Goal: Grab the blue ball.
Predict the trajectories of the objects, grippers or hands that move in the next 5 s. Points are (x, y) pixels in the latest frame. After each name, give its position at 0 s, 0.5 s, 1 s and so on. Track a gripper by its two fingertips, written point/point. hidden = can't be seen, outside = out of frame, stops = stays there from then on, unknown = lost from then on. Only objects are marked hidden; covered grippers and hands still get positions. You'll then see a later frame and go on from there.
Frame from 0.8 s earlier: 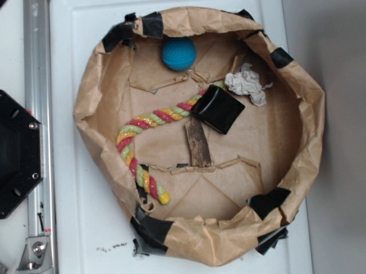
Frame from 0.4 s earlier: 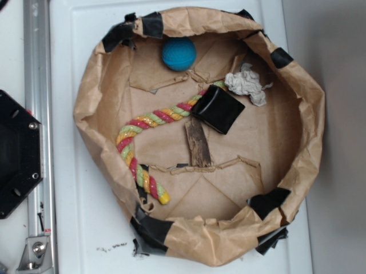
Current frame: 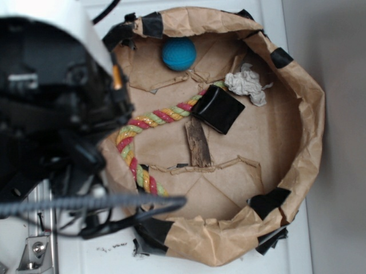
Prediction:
blue ball: (179, 54) (179, 54) (179, 54) hidden hidden hidden hidden hidden hidden hidden (161, 53)
brown paper bag: (200, 135) (200, 135) (200, 135) (202, 134) (204, 132) (205, 133) (205, 134) (204, 135) (207, 135) (210, 133) (204, 134)
robot's right gripper: (80, 107)/(99, 184) (138, 75)/(189, 117) (139, 74)/(190, 117) (165, 89)/(220, 110) (166, 72)/(218, 80) (151, 57)/(202, 58) (145, 57)/(196, 59) (128, 54)/(181, 50) (129, 45)/(180, 37) (151, 38)/(191, 33) (175, 68)/(196, 72)

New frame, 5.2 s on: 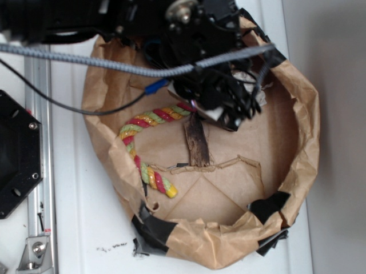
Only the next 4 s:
blue ball: (161, 53) hidden hidden hidden hidden hidden hidden (170, 60) (170, 60)
brown paper bag: (201, 135) (201, 135) (203, 135) (208, 134) stops
robot's right gripper: (197, 82)/(212, 89) (198, 94)/(211, 106) (155, 54)/(196, 66) (152, 38)/(204, 39) (154, 33)/(205, 31) (150, 38)/(199, 36) (146, 48)/(181, 49) (150, 48)/(178, 49) (193, 67)/(223, 78)

